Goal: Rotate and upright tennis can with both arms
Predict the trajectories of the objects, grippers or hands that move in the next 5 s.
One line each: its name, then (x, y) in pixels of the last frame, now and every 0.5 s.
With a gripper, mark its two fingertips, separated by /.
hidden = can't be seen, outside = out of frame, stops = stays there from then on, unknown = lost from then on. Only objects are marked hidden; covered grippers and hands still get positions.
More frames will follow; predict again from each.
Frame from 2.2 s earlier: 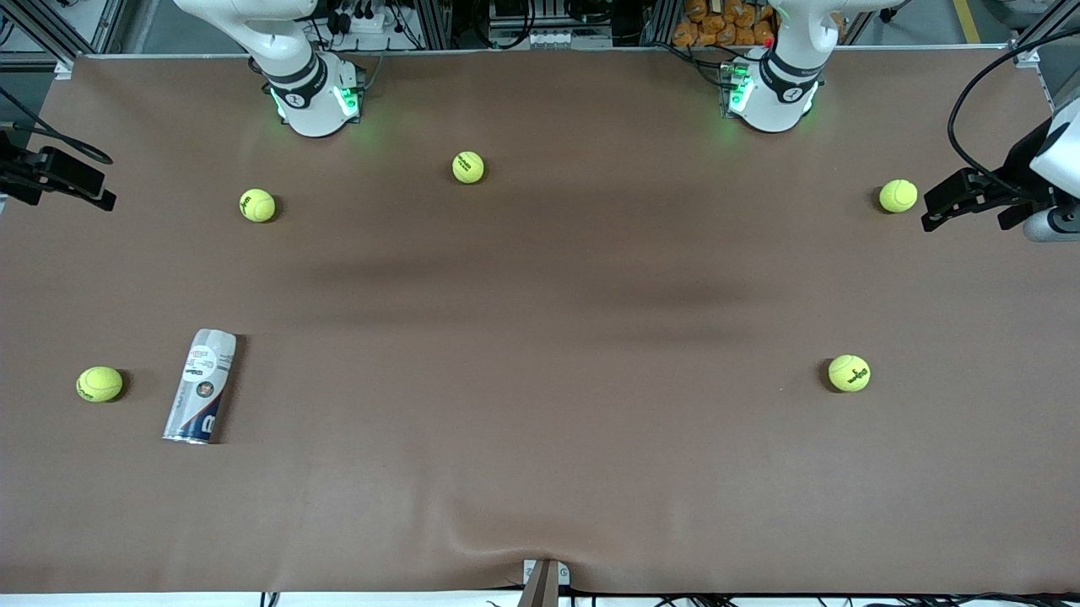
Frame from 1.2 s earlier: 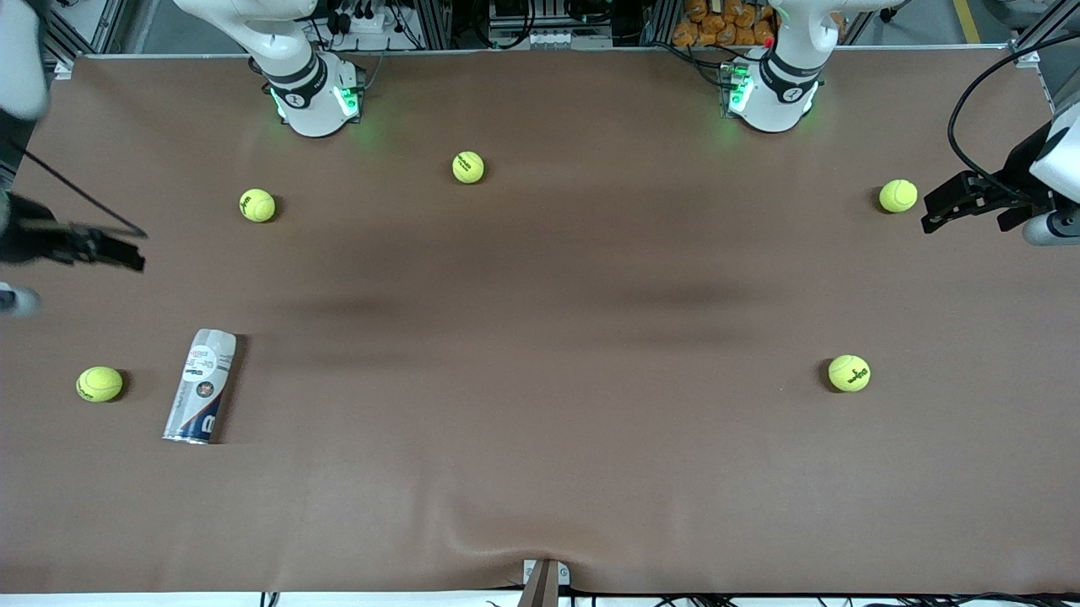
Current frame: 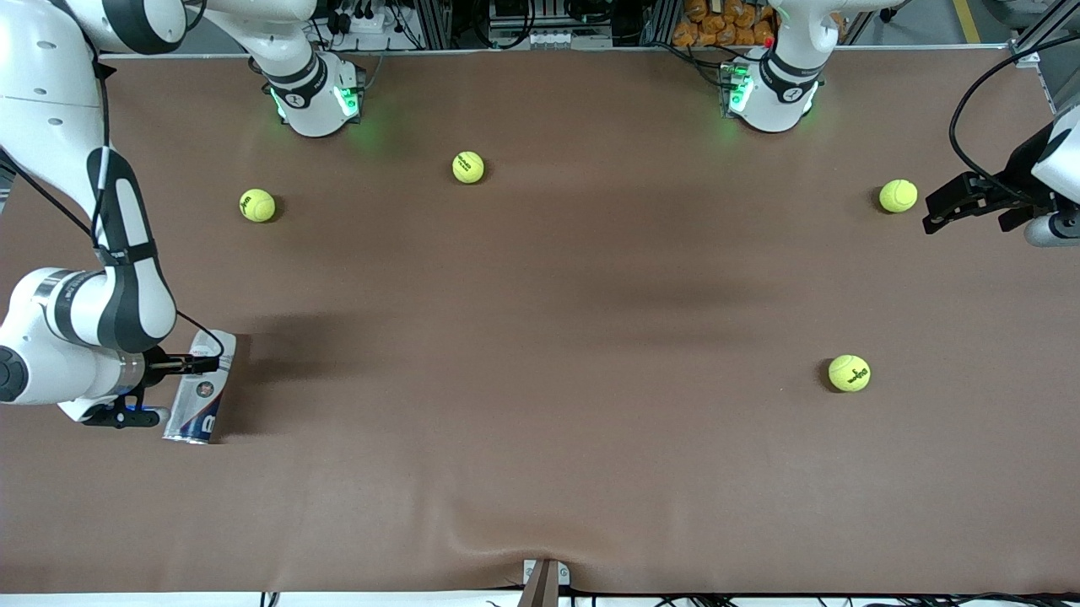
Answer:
white and blue tennis ball can: (201, 386) (201, 386) (201, 387) (206, 392) (262, 405) (369, 399) (442, 369) (516, 339) (539, 334) stops
robot's right gripper: (168, 362)/(213, 363) (183, 374)/(226, 371) (185, 374)/(228, 370) (191, 380)/(227, 373) (235, 406)/(266, 380) (364, 405)/(383, 368) (459, 383)/(465, 345) (520, 353)/(516, 317) (531, 355)/(524, 315) (538, 339)/(532, 297) (504, 344)/(517, 298)

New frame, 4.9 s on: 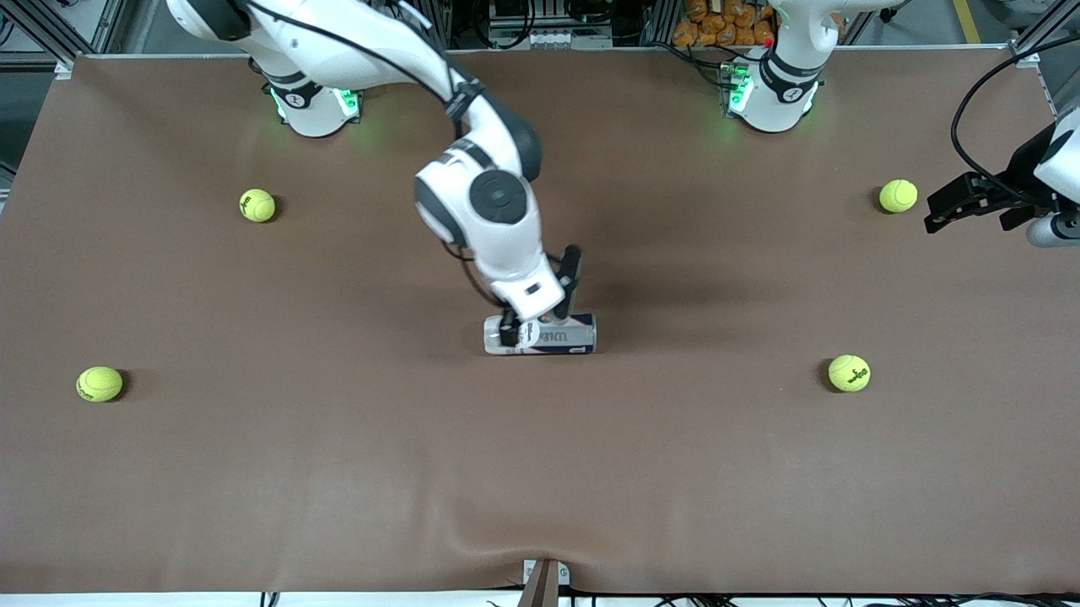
white and blue tennis ball can: (540, 334) (540, 322) (540, 306) (540, 276) stops
robot's left gripper: (931, 228)/(1001, 224) (931, 227)/(1001, 224) (934, 226)/(1004, 222) (918, 224)/(983, 221) (868, 222)/(923, 224) (856, 214)/(907, 217) (807, 215)/(845, 221) (757, 224)/(782, 236) (732, 220)/(746, 238) (700, 231)/(701, 249) (641, 248)/(645, 262)
robot's right gripper: (515, 339)/(526, 293) (405, 364)/(442, 323) (231, 344)/(288, 316) (85, 269)/(151, 256) (78, 233)/(143, 234) (62, 220)/(129, 223) (42, 194)/(111, 198) (37, 195)/(105, 199) (39, 194)/(109, 199) (39, 195)/(111, 200) (46, 200)/(116, 204)

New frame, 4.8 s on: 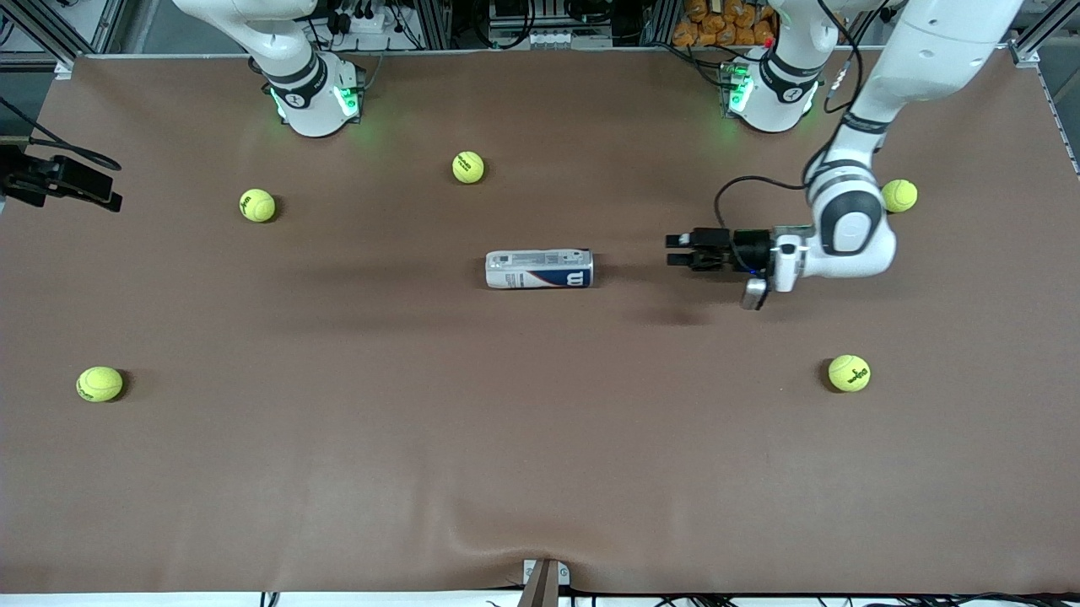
white and blue tennis ball can: (540, 270) (540, 273) (540, 274) (540, 274) (540, 276) (536, 278) (519, 272) (503, 269) (512, 278) (540, 281) (552, 248)
robot's left gripper: (666, 243)/(667, 259) (619, 251)/(624, 262) (602, 258)/(606, 267) (588, 261)/(593, 269) (576, 273)/(580, 279) (574, 276)/(574, 277) (556, 271)/(557, 271) (541, 270)/(542, 270) (542, 277)/(543, 277) (550, 279)/(552, 279) (542, 243)/(545, 243)

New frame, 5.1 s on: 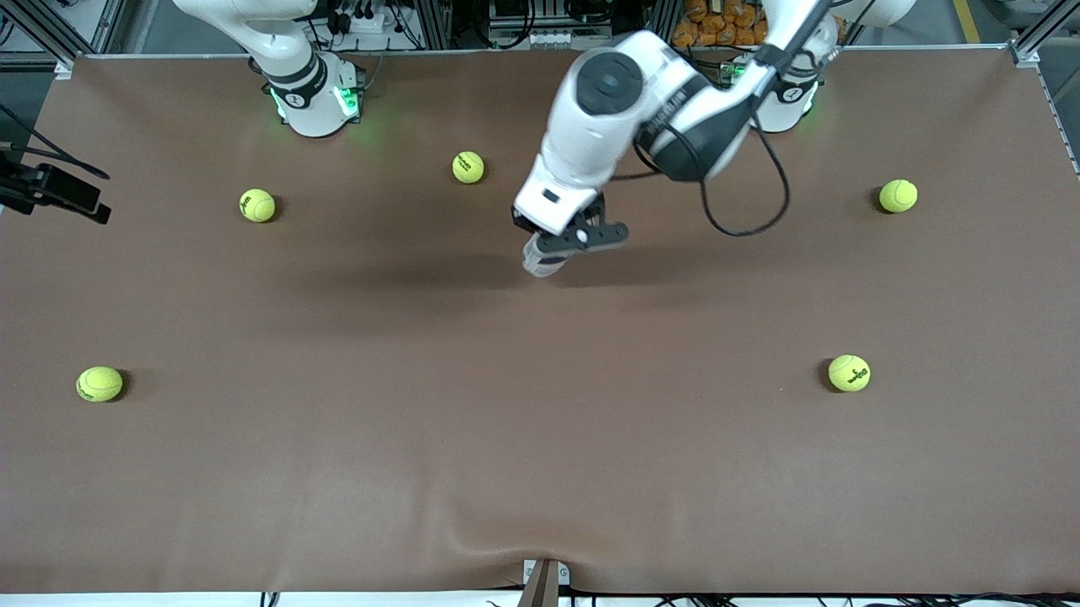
robot's left gripper: (543, 234)/(545, 234) (541, 237)/(544, 236) (535, 245)/(538, 245) (534, 245)/(536, 244) (524, 250)/(545, 243) (513, 252)/(562, 235) (550, 248)/(603, 226) (646, 278)/(704, 254) (741, 304)/(803, 286) (882, 270)/(956, 264) (891, 242)/(954, 240)

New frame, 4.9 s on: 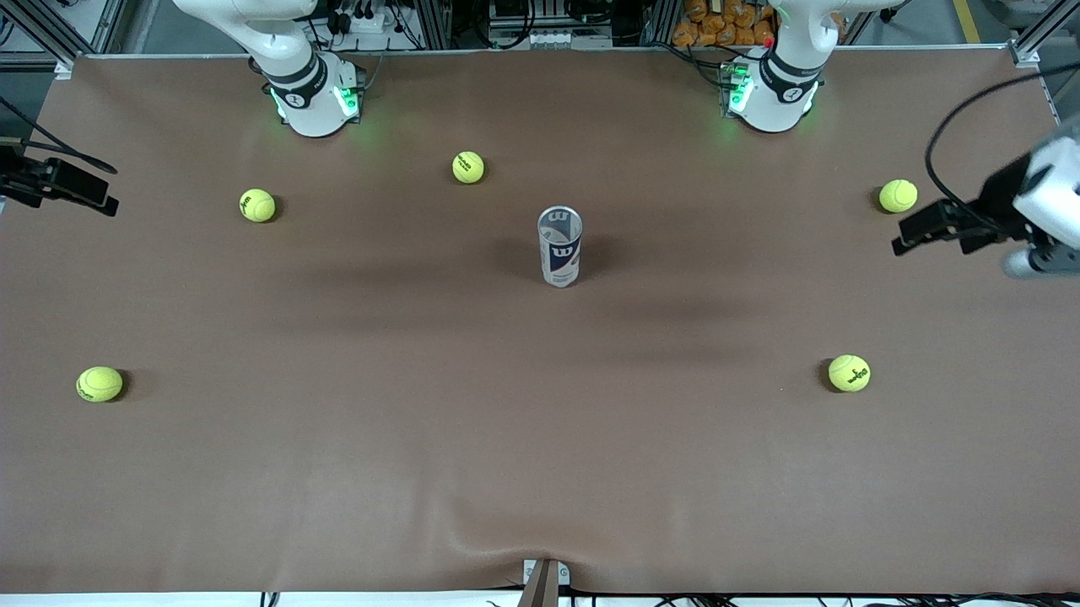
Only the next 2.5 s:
robot's left gripper: (897, 249)/(960, 247) (891, 228)/(958, 228) (906, 242)/(976, 240) (906, 241)/(976, 239) (908, 236)/(979, 238) (926, 235)/(997, 237)

